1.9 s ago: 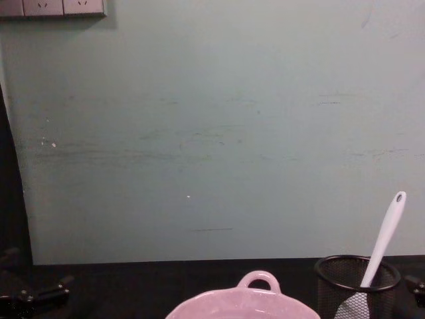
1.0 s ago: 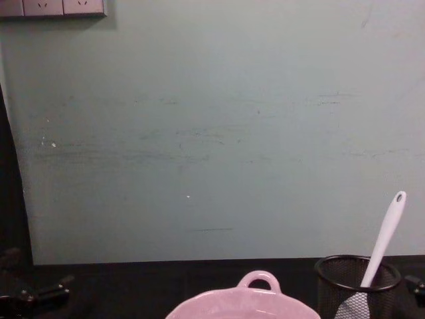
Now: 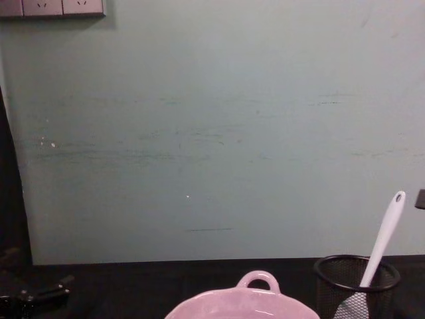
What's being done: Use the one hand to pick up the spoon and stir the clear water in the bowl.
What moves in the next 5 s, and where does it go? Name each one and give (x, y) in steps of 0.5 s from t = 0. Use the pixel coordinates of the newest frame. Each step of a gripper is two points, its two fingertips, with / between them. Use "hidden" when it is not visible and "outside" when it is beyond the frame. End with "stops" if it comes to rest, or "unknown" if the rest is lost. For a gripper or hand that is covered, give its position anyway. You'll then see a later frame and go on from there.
white silicone spatula: (372, 270) (372, 270) (372, 270) (371, 270) (368, 268) (365, 266) (375, 239) (373, 146) (313, 187) (253, 227) (216, 269)
robot's right gripper: (420, 199)/outside (380, 210)/(415, 235) (362, 209)/(397, 231) (365, 211)/(394, 229) (374, 216)/(387, 224) (380, 219)/(385, 222) (385, 180)/(390, 180) (375, 77)/(378, 77) (291, 58)/(294, 59) (250, 169)/(254, 167) (214, 216)/(218, 213)

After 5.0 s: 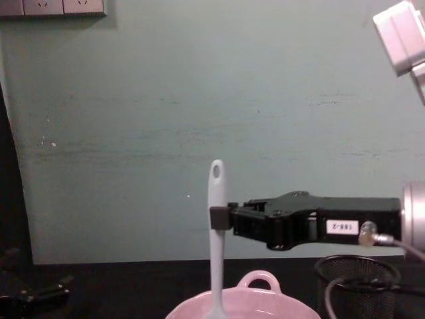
white silicone spatula: (216, 269) (196, 270) (241, 267) (238, 278) (206, 284) (227, 269) (255, 271) (232, 281) (212, 271) (245, 255) (264, 265)
robot's right gripper: (214, 216)/(218, 213) (192, 220)/(198, 217) (240, 213)/(245, 210) (248, 227)/(253, 224) (193, 239)/(198, 235) (218, 216)/(223, 213) (269, 223)/(274, 220) (240, 229)/(246, 225) (206, 226)/(211, 223) (243, 205)/(248, 202) (276, 215)/(281, 211)

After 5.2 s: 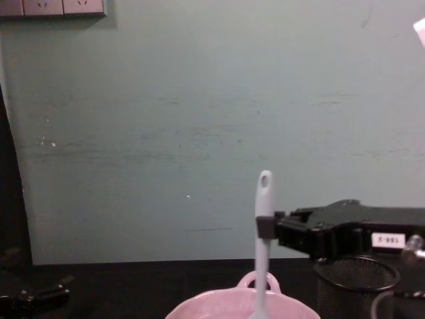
white silicone spatula: (262, 274) (206, 275) (250, 256) (256, 268) (215, 279) (218, 278) (235, 275) (230, 272) (209, 265) (238, 254) (220, 261)
robot's right gripper: (260, 226)/(265, 223) (206, 224)/(211, 221) (246, 209)/(252, 206) (264, 217)/(269, 213) (205, 234)/(211, 230) (232, 209)/(238, 206) (268, 214)/(273, 210) (217, 229)/(223, 226) (205, 215)/(211, 212) (252, 209)/(258, 206) (245, 220)/(251, 217)

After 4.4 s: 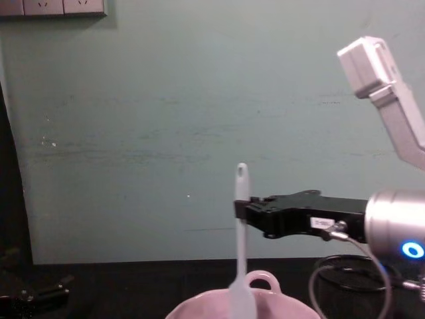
white silicone spatula: (242, 253) (224, 259) (206, 266) (229, 265) (237, 268) (232, 274) (236, 276) (240, 278) (243, 276) (246, 274) (239, 274)
robot's right gripper: (240, 207)/(246, 205) (259, 216)/(264, 213) (190, 228)/(197, 225) (228, 214)/(234, 212) (249, 219)/(255, 216) (207, 226)/(213, 223) (240, 208)/(246, 205) (238, 229)/(244, 225) (206, 214)/(212, 211) (256, 212)/(262, 209) (232, 233)/(238, 230)

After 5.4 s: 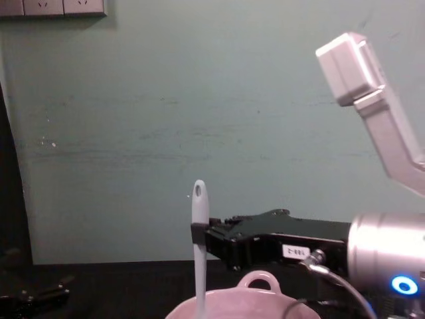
white silicone spatula: (201, 279) (242, 264) (258, 274) (220, 278) (233, 272) (266, 243) (290, 204) (333, 167) (382, 174) (380, 213) (377, 247)
robot's right gripper: (197, 231)/(204, 227) (238, 220)/(244, 217) (257, 226)/(263, 223) (205, 239)/(211, 236) (231, 221)/(237, 219) (265, 211)/(271, 209) (300, 152)/(306, 152) (356, 109)/(361, 111) (423, 118)/outside (405, 159)/(410, 162) (395, 194)/(400, 197)

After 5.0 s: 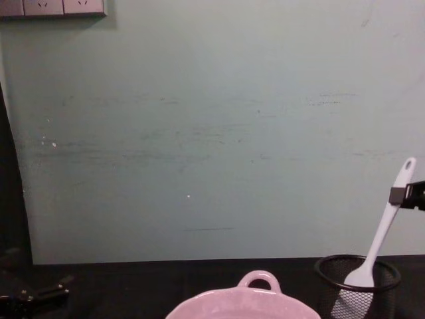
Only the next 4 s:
white silicone spatula: (377, 247) (375, 261) (374, 267) (375, 269) (377, 270) stops
robot's right gripper: (395, 194)/(400, 197) (390, 214)/(395, 216) (388, 223)/(393, 225) (382, 220)/(394, 225) (371, 214)/(401, 229) (376, 233)/(420, 229) outside outside outside

